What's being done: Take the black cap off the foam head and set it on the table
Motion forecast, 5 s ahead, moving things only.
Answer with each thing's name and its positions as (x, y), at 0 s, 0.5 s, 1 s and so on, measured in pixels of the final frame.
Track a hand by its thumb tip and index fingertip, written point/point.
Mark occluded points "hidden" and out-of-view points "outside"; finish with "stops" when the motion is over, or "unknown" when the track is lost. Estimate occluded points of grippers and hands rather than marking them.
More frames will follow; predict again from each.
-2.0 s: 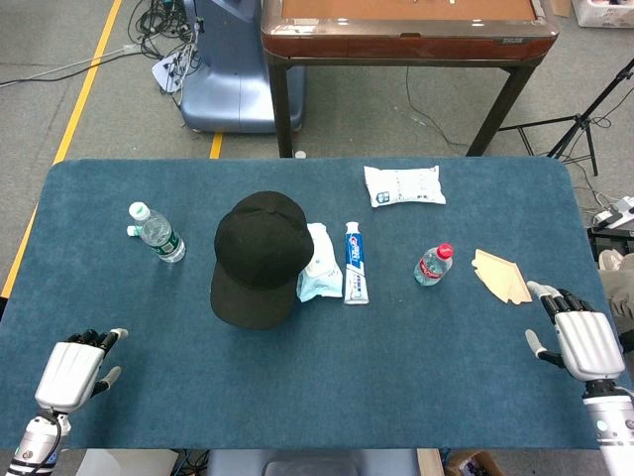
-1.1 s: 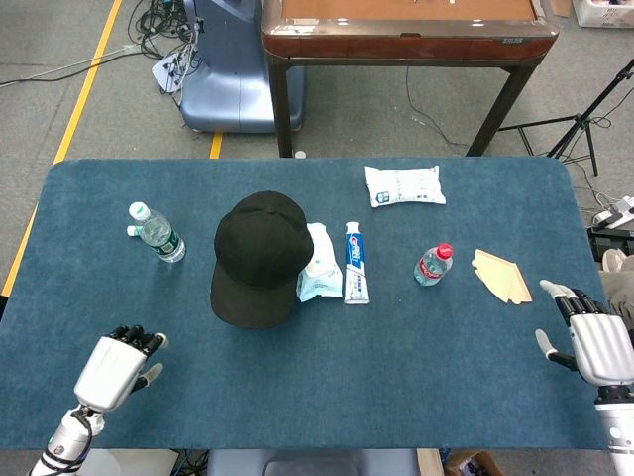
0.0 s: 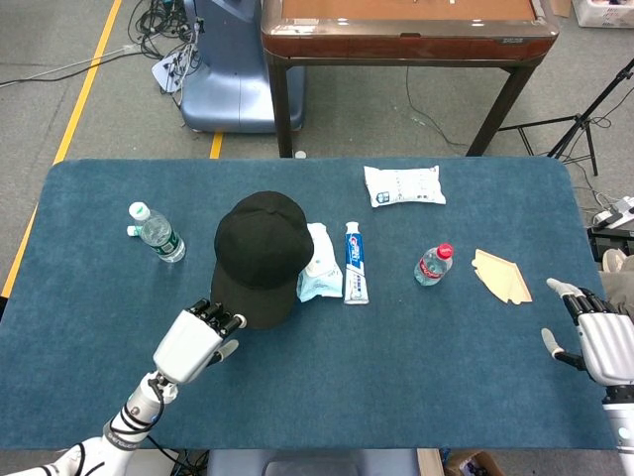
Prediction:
left robot hand: (237, 342)/(244, 320) (254, 338)/(263, 318) (259, 330)/(268, 310) (258, 325)/(266, 304) (257, 323)/(265, 301) (257, 323)/(264, 302) (256, 323)/(262, 304) (254, 321)/(259, 304) (254, 324)/(259, 310) (255, 326)/(262, 316) (255, 322)/(264, 313)

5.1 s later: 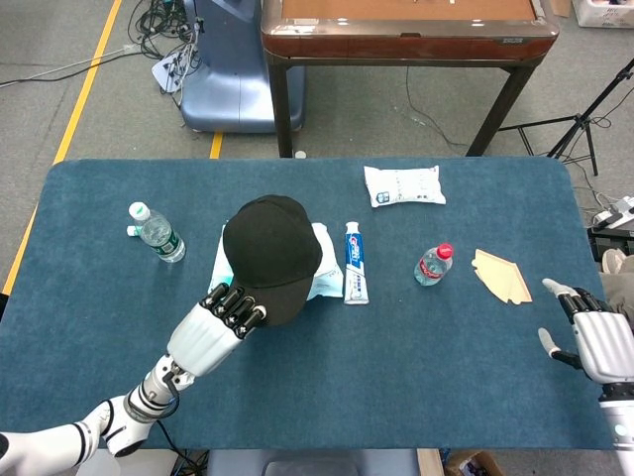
black baseball cap: (271, 260) (272, 254) (272, 249) (271, 242) (269, 232) (266, 224) (256, 214) (224, 201) (162, 196) (123, 213) (130, 241)
green-label water bottle: (160, 234) (160, 234) (160, 234) (160, 234) (160, 234) (160, 234) (160, 234) (160, 234) (157, 235) (130, 248) (111, 260)
left robot hand: (256, 321)/(265, 311) (259, 314)/(269, 304) (261, 307)/(272, 297) (260, 298)/(271, 287) (262, 285)/(273, 273) (262, 273)/(273, 261) (252, 261)/(263, 248) (223, 248)/(232, 235) (167, 248)/(174, 236) (129, 264)/(135, 254) (133, 291)/(140, 280)

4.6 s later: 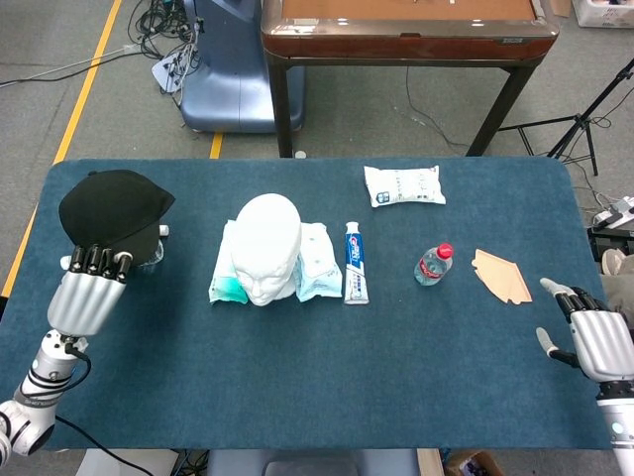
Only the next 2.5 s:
black baseball cap: (116, 219) (135, 249) (141, 274) (146, 295) (149, 304) (152, 303)
left robot hand: (122, 266)/(128, 256) (138, 299)/(145, 289) (146, 314)/(157, 298) (148, 328)/(160, 310) (132, 339)/(140, 321) (117, 342)/(121, 324)

